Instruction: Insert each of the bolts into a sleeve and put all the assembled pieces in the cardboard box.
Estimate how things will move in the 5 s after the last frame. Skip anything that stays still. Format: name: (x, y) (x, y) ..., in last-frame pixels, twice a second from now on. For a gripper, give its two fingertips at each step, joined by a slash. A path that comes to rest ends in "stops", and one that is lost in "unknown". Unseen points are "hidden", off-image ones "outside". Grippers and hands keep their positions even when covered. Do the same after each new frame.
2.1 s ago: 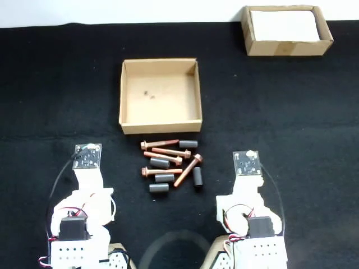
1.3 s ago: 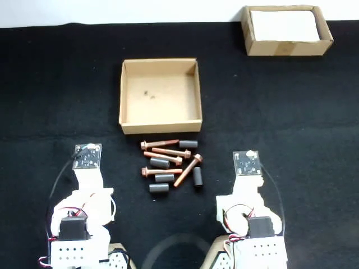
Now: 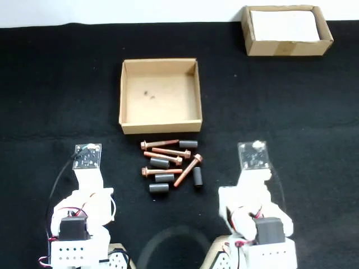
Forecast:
left gripper: (98, 193)/(102, 193) (97, 190)/(102, 190) (88, 176)/(92, 176) (90, 167)/(95, 167) (103, 162)/(108, 162) (117, 158)/(122, 158) (118, 162)/(123, 162) (119, 166)/(124, 166) stops
right gripper: (239, 189)/(243, 189) (237, 171)/(242, 171) (218, 160)/(224, 158) (205, 163)/(213, 160) (201, 166)/(212, 163) (197, 170)/(211, 166) (194, 174)/(209, 169) (191, 177)/(207, 173) (190, 178)/(205, 173) (190, 177)/(205, 171) (192, 172)/(208, 166)

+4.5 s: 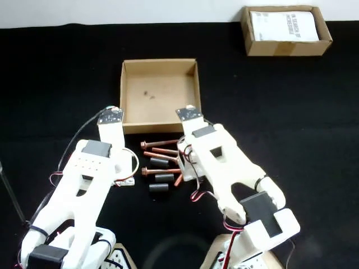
black sleeve: (199, 177) (203, 175) (206, 172) (209, 168) (209, 168) (210, 166) hidden hidden hidden hidden hidden
left gripper: (119, 168)/(125, 168) (119, 168)/(125, 168) (119, 168)/(125, 168) (118, 176)/(123, 176) (118, 178)/(123, 178) (118, 178)/(123, 178) (124, 174)/(130, 174) (144, 164)/(150, 165) (175, 152)/(183, 155) (186, 152)/(199, 159) (184, 154)/(197, 161)
right gripper: (190, 177)/(205, 171) (192, 172)/(208, 166) (197, 164)/(213, 160) (203, 169)/(217, 165) (204, 169)/(214, 166) (205, 166)/(214, 164) (222, 143)/(231, 142) (257, 132)/(267, 133) (300, 158)/(310, 161) (317, 174)/(326, 179) (318, 176)/(328, 181)

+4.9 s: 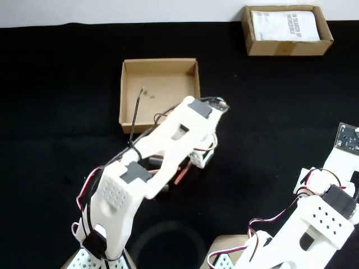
copper bolt: (187, 168) (186, 165) (185, 163) (185, 162) (184, 162) (183, 157) (180, 142) (175, 125) (171, 108) (203, 117) (217, 109)
copper bolt: (163, 156) (161, 155) (158, 153) (156, 153) (155, 153) (154, 153) (154, 153) (154, 153) (154, 153) hidden hidden
left gripper: (184, 154)/(198, 161) (185, 153)/(195, 159) (185, 152)/(192, 156) (186, 151)/(191, 155) (185, 152)/(191, 155) (185, 146)/(190, 149) (180, 132)/(187, 136) (173, 117)/(182, 122) (167, 102)/(178, 108) (201, 112)/(211, 117) (215, 102)/(226, 108)
right gripper: (319, 176)/(328, 181) (316, 177)/(326, 182) (314, 178)/(323, 183) (313, 179)/(323, 184) (313, 179)/(323, 184) (299, 175)/(309, 178) (272, 169)/(283, 171) (242, 164)/(254, 164) (212, 159)/(225, 157) (212, 154)/(226, 152) (211, 155)/(225, 152)

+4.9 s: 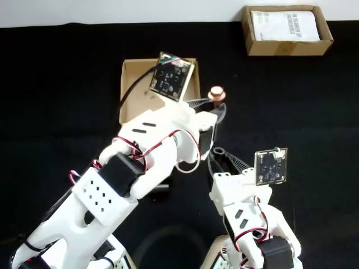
copper bolt: (215, 106) (223, 120) (225, 126) (221, 139) (217, 161) (225, 155) (225, 105) (199, 87) (175, 105) (172, 116) (172, 119)
black sleeve: (219, 155) hidden hidden hidden (217, 161) (225, 154) (226, 104) hidden hidden hidden (168, 118)
left gripper: (214, 100)/(225, 105) (221, 113)/(231, 120) (223, 119)/(234, 127) (217, 133)/(227, 140) (205, 151)/(219, 162) (140, 159)/(162, 167) (87, 151)/(93, 152) (82, 151)/(87, 152) stops
right gripper: (211, 155)/(225, 152) (211, 155)/(225, 152) (211, 155)/(225, 152) (210, 157)/(224, 154) (210, 160)/(224, 157) (217, 151)/(232, 150) (215, 103)/(233, 101) (194, 92)/(199, 82) (169, 109)/(174, 100) (167, 120)/(172, 109) (169, 108)/(176, 96)

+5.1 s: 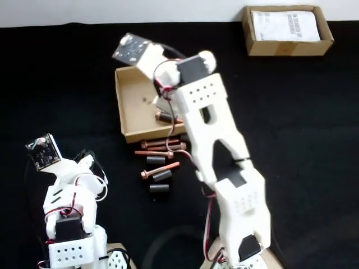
black sleeve: (168, 118) (167, 126) (167, 125) (166, 124) (166, 123) (166, 122) (166, 122) (166, 122) (166, 122) (166, 122) hidden
black sleeve: (189, 138) hidden hidden hidden hidden hidden hidden (238, 152) (273, 155) (309, 166) (311, 172)
left gripper: (84, 150)/(90, 151) (84, 150)/(90, 151) (84, 150)/(90, 151) (84, 150)/(90, 151) (84, 150)/(90, 151) (85, 152)/(90, 152) (87, 152)/(92, 153) (95, 150)/(100, 150) (126, 132)/(132, 133) (148, 131)/(159, 130) (144, 139)/(155, 138)
right gripper: (170, 104)/(178, 92) (185, 144)/(194, 133) (186, 152)/(194, 141) (184, 143)/(190, 132) (189, 140)/(193, 131) (203, 122)/(209, 114) (216, 115)/(225, 109) (227, 150)/(242, 148) (265, 156)/(279, 159) (301, 165)/(314, 171) (304, 171)/(316, 178)

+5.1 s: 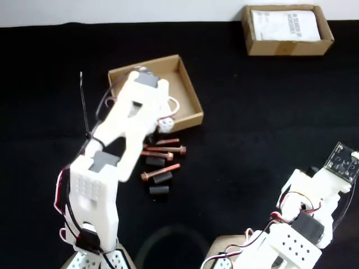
open cardboard box: (154, 99) (153, 99) (154, 94) (154, 94) (155, 93) (157, 89) (158, 87) (157, 87) (157, 86) stops
copper bolt: hidden (167, 120) (165, 118) hidden hidden (166, 114) hidden hidden hidden hidden (164, 110)
copper bolt: (159, 143) (159, 143) (159, 143) (159, 142) (159, 138) (158, 134) (158, 134) (157, 134) stops
black sleeve: hidden (163, 121) (161, 119) hidden hidden (162, 114) hidden hidden hidden hidden (159, 110)
black sleeve: (311, 173) (311, 173) (305, 169) (303, 169) (303, 169) (302, 170) (300, 173) (299, 172) (298, 172) stops
left gripper: (143, 140)/(154, 140) (132, 136)/(143, 135) (133, 138)/(144, 138) (143, 138)/(151, 149) (143, 134)/(148, 145) (144, 126)/(149, 134) (147, 127)/(153, 133) (150, 128)/(156, 134) (147, 128)/(152, 133) (143, 127)/(147, 133) (141, 127)/(145, 133)
right gripper: (304, 172)/(316, 179) (304, 172)/(316, 179) (298, 169)/(311, 175) (296, 168)/(309, 174) (296, 168)/(309, 174) (295, 169)/(307, 175) (292, 171)/(305, 178) (292, 171)/(305, 177) (291, 171)/(304, 177) stops

